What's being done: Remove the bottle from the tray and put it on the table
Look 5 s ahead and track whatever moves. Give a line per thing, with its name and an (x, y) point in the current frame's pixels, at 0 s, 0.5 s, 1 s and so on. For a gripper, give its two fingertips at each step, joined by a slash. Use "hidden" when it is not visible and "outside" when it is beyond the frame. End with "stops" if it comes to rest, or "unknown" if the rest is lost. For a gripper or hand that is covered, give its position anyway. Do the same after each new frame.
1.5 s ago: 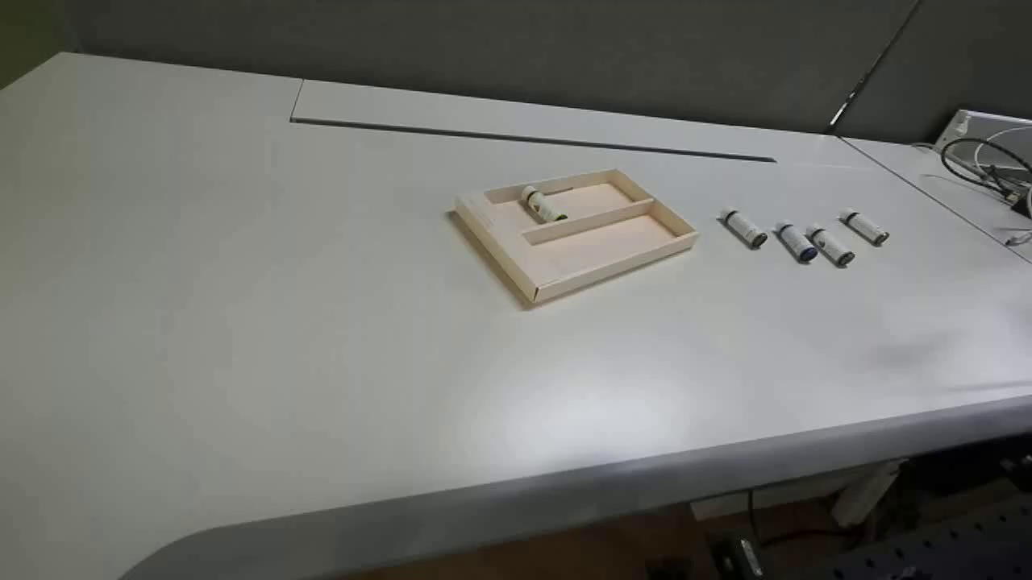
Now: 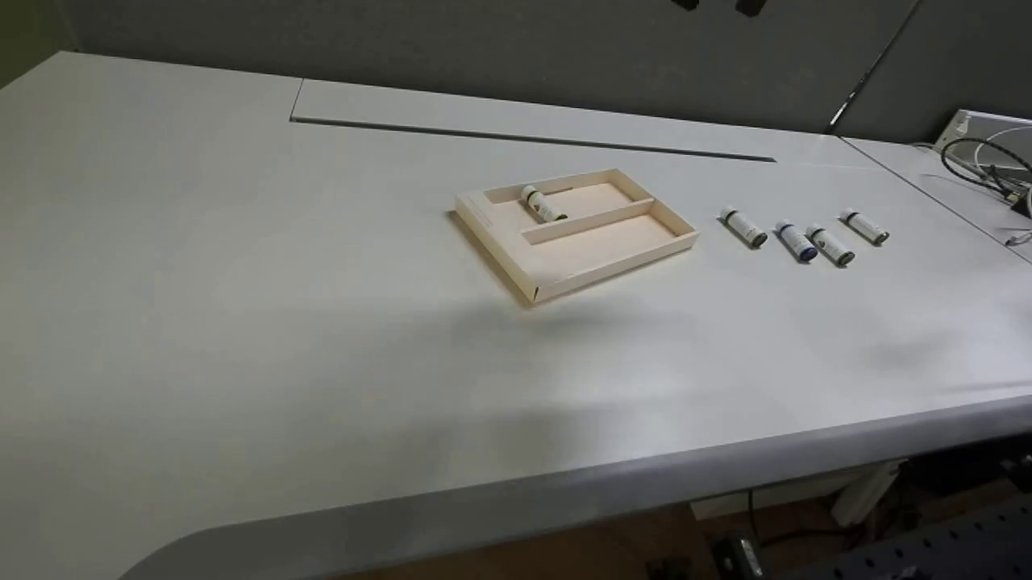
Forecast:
small white bottle with olive-green end: (543, 206) (543, 206) (543, 206) (543, 206) (543, 206) (543, 206) (542, 207) (546, 202) (584, 181) (651, 168) (704, 210)
gripper: (743, 8)/(687, 3) (635, 66)/(585, 73) (625, 97)/(577, 105) (625, 131)/(577, 135) (612, 194)/(566, 197) (589, 197)/(545, 202) (565, 209)/(534, 215) (551, 212)/(539, 215) (586, 179)/(574, 180) (659, 173)/(647, 173) (713, 217)/(700, 218)

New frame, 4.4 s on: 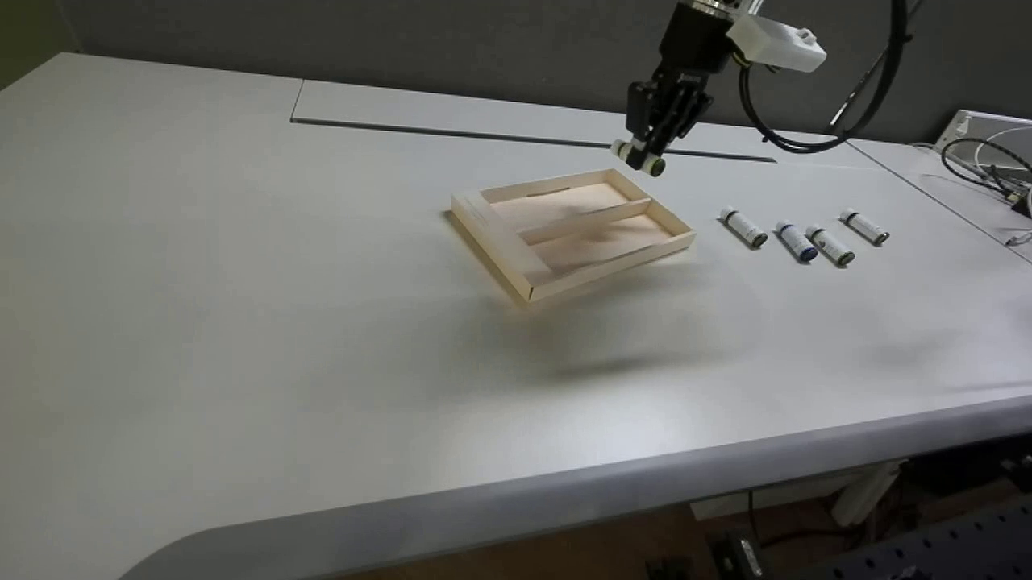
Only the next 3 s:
small white bottle with olive-green end: (639, 158) (697, 205) (730, 230) (743, 241) (753, 250) stops
gripper: (645, 164)/(633, 165) (705, 210)/(692, 211) (737, 235)/(724, 236) (758, 250)/(744, 250) (763, 255)/(749, 256) (772, 256)/(743, 256) (788, 235)/(740, 234)

